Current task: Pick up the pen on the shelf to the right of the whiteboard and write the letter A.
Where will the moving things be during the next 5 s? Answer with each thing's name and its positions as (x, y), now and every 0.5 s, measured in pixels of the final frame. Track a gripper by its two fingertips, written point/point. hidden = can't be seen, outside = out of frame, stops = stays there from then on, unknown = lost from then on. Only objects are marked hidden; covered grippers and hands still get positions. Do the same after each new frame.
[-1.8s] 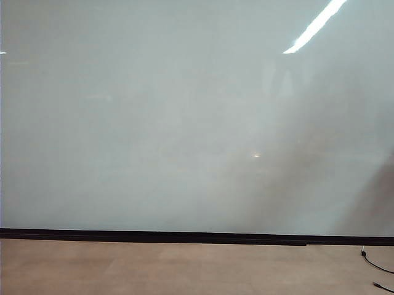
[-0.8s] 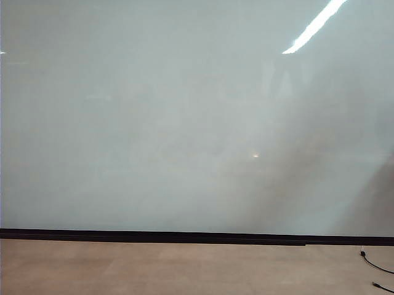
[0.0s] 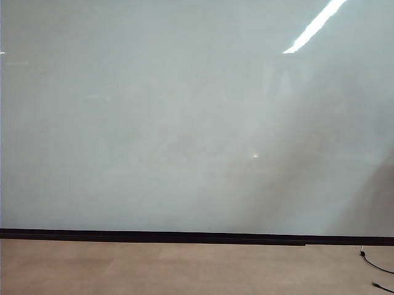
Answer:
white marker pen with black tip: hidden hidden hidden (312, 84) (211, 88) (209, 92) (213, 85) (218, 67) (225, 46) (226, 35) (228, 31)
robot's right gripper: outside outside outside (327, 77)/(332, 76) (214, 79)/(218, 78) (209, 86)/(212, 84) (214, 85)/(217, 84) (221, 62)/(224, 60) (232, 36)/(235, 34) (232, 21)/(236, 19) (234, 25)/(237, 23)

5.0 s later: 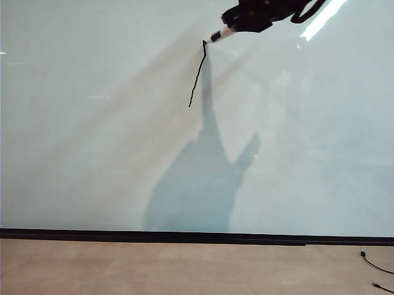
white marker pen with black tip: (228, 31) (248, 5) (235, 32) (231, 42) (229, 47) (229, 51) (235, 61) (240, 72) (250, 83) (255, 89) (259, 94)
robot's right gripper: (234, 25)/(237, 23) outside (239, 22)/(242, 24) (232, 36)/(236, 38) (230, 44)/(233, 45) (232, 49)/(235, 50) (238, 61)/(242, 62) (240, 64)/(244, 65) (254, 81)/(257, 82) (257, 84)/(261, 85) (264, 94)/(267, 95)

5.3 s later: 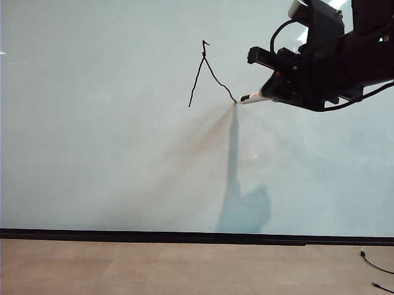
white marker pen with black tip: (261, 96) (225, 79) (217, 79) (218, 77) (221, 76) (226, 74) (237, 72) (234, 63) (285, 49) (356, 44) (386, 59)
robot's right gripper: (262, 93)/(266, 94) (227, 73)/(230, 74) (220, 75)/(223, 76) (220, 72)/(224, 73) (223, 71)/(227, 71) (230, 68)/(234, 69) (238, 66)/(242, 66) (242, 65)/(245, 66) (282, 20)/(287, 21) (374, 35)/(379, 34) outside

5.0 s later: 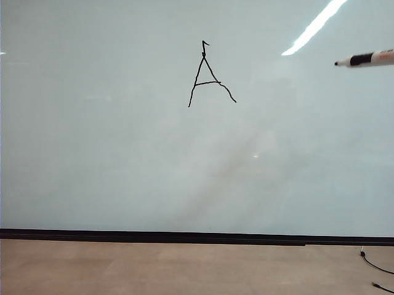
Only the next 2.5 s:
white marker pen with black tip: (385, 58) (392, 82) hidden hidden hidden hidden

